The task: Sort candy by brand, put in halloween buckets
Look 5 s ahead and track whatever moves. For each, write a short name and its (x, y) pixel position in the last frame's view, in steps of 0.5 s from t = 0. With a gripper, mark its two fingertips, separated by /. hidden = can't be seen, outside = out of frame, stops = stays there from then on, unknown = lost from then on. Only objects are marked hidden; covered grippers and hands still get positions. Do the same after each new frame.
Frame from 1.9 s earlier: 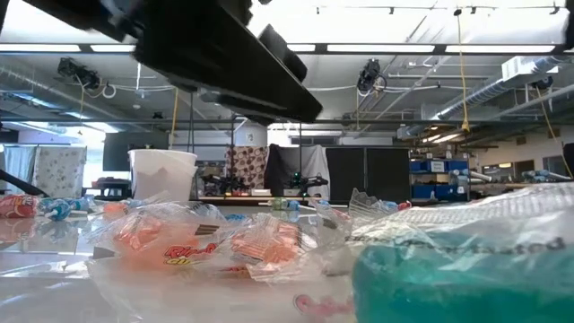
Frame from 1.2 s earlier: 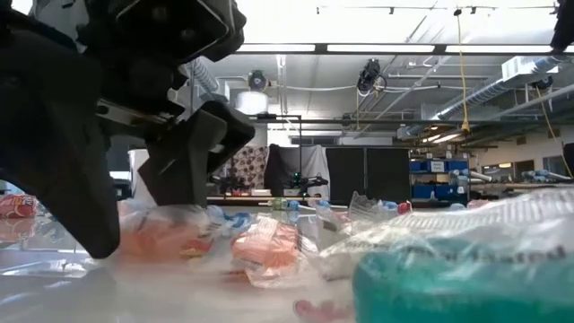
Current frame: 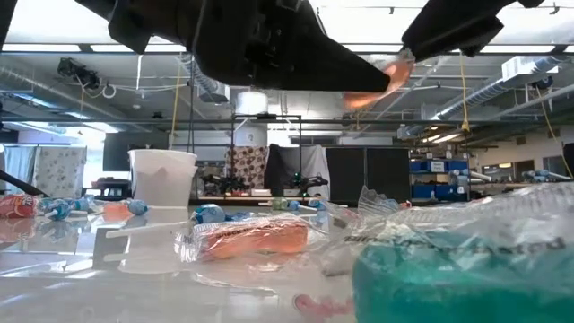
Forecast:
wrapped orange ring candy: (378, 83) (380, 81) (437, 94) hidden hidden hidden hidden hidden hidden hidden hidden
wrapped orange ring candy: (251, 239) (251, 239) (251, 239) (251, 239) (251, 239) (255, 235) (326, 205) (388, 123) (404, 85) (446, 85) hidden
robot's left gripper: (385, 83)/(386, 83) (388, 74)/(389, 75) (368, 113)/(370, 112) (307, 149)/(269, 121) (259, 213)/(221, 209) (258, 237)/(221, 235) (301, 244)/(298, 245) (399, 107)/(400, 106) (405, 89)/(407, 88) (394, 116)/(400, 115) (389, 119)/(367, 92)
robot's right gripper: (411, 48)/(404, 63) (393, 62)/(390, 71) (452, 80)/(452, 80) outside outside outside outside (483, 41)/(482, 58) (404, 75)/(407, 89) (423, 83)/(423, 84) outside

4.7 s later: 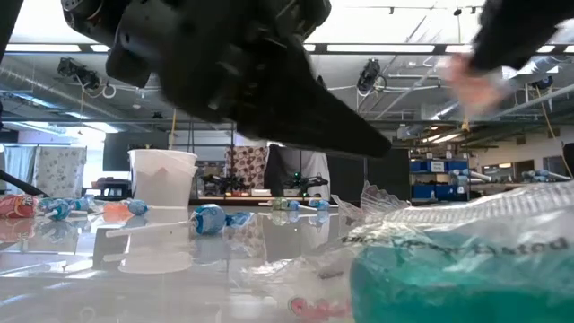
wrapped lime green ring candy: (375, 216) (375, 216) (377, 216) (380, 216) (392, 213) (436, 169) (455, 97) (459, 61) hidden hidden hidden
robot's left gripper: (385, 149)/(387, 146) (353, 167)/(315, 151) (357, 170)/(318, 166) (355, 175)/(316, 172) (382, 209)/(352, 221) (395, 193)/(395, 193) (432, 76)/(432, 76) (437, 58)/(437, 57) (445, 39)/(446, 14) (441, 72)/(447, 31) (455, 139)/(449, 110)
robot's right gripper: (468, 78)/(468, 78) outside outside outside outside outside (562, 2)/(523, 38) (478, 39)/(458, 53) outside outside outside

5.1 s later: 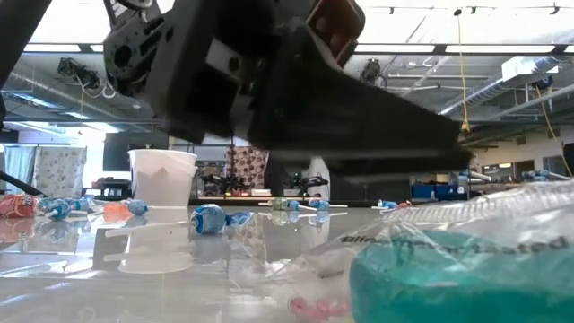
wrapped teal ring candy: hidden hidden hidden (547, 73) (532, 27) (529, 32) hidden hidden hidden hidden hidden
wrapped teal ring candy: (453, 265) (453, 265) (453, 265) (453, 265) (453, 265) (453, 265) (453, 265) (453, 265) (453, 265) (453, 265) (493, 279)
robot's left gripper: (466, 157)/(452, 132) (487, 232)/(470, 234) (518, 225)/(518, 225) (521, 92)/(521, 92) (508, 38)/(508, 38) (504, 52)/(500, 27) (528, 16)/outside (555, 20)/outside (468, 187)/(461, 179) (361, 215)/(309, 203) (482, 291)/(405, 315)
robot's right gripper: outside outside outside outside/(563, 26) (541, 4)/(502, 37) outside outside outside outside outside outside

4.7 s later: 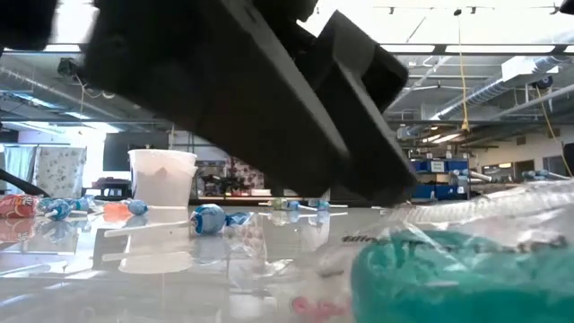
wrapped teal ring candy: (453, 265) (520, 289) (508, 127) (504, 62) (504, 59) (505, 51) (515, 45) hidden hidden hidden hidden
wrapped teal ring candy: hidden hidden hidden hidden hidden hidden hidden hidden (560, 246) (517, 234) (468, 216)
robot's left gripper: (393, 191)/(328, 176) (484, 314)/(470, 321) (461, 145)/(461, 144) (470, 76)/(471, 75) (465, 80)/(466, 79) (474, 63)/(475, 62) (518, 64)/(543, 30) outside outside (544, 190)/(550, 191) (486, 88)/(500, 86)
robot's right gripper: outside outside outside/(569, 36) (548, 51)/(516, 61) (567, 32)/(526, 48) (525, 40)/(516, 44) (546, 19)/(545, 19) outside outside outside (550, 35)/(535, 62)

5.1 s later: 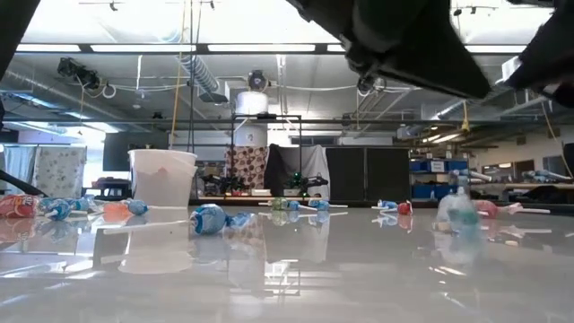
wrapped teal ring candy: (458, 213) (463, 217) (467, 195) (468, 160) hidden hidden hidden hidden hidden hidden hidden
wrapped orange ring candy: (116, 209) (116, 209) (116, 209) (116, 209) (116, 209) (116, 209) (116, 209) (116, 209) (114, 210) (117, 206) (217, 138)
robot's left gripper: (470, 90)/(483, 90) (387, 118)/(394, 118) (273, 101)/(276, 97) (207, 132)/(210, 129) (187, 147)/(190, 145) (186, 148)/(188, 146) (185, 151)/(184, 150) (146, 161)/(148, 161) (120, 200)/(124, 203) (126, 207)/(126, 207) (220, 144)/(220, 144)
robot's right gripper: (529, 64)/(517, 86) (463, 181)/(456, 183) (474, 233)/(466, 233) (477, 107)/(477, 108) outside outside outside (494, 7)/(490, 21) (441, 44)/(444, 51) (404, 99)/(408, 103) (360, 83)/(360, 93)

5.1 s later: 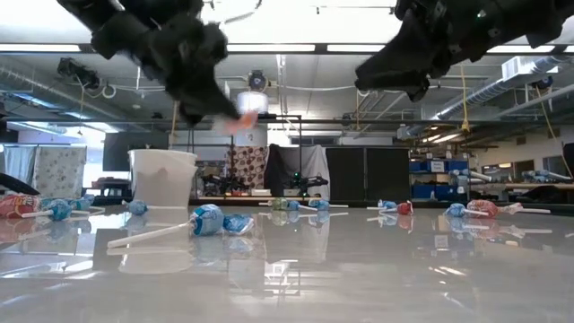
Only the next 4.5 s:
wrapped orange ring candy: (240, 122) (287, 91) (323, 85) (347, 88) (368, 91) (451, 74) hidden hidden hidden hidden
robot's left gripper: (239, 120)/(239, 120) (288, 86)/(288, 85) (343, 68)/(343, 68) (343, 70)/(343, 69) (307, 153)/(308, 142) (282, 156)/(283, 148) (236, 147)/(238, 138) (217, 158)/(218, 150) (201, 141)/(203, 132) (175, 142)/(178, 133)
robot's right gripper: (358, 76)/(357, 87) (353, 46)/(348, 64) (339, 67)/(334, 83) (341, 70)/(340, 72) (347, 64)/(346, 66) (430, 60)/(430, 63) outside outside outside outside

